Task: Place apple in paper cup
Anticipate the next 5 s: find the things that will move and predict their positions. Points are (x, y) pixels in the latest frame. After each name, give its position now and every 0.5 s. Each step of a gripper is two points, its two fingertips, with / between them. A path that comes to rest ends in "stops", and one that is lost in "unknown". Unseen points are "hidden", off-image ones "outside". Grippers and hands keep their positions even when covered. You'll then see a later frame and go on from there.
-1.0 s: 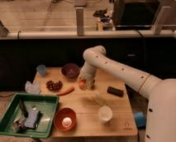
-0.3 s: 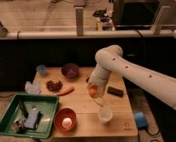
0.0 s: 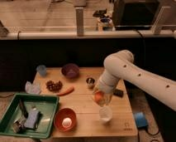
red apple: (99, 97) (105, 105) (106, 109) (105, 109) (105, 112) (105, 114) stops
robot's right gripper: (99, 97)/(98, 96) (103, 104)/(102, 103) (108, 112)/(100, 105) (112, 116)/(96, 101) (111, 116)/(95, 100) (111, 115)/(94, 100) stops

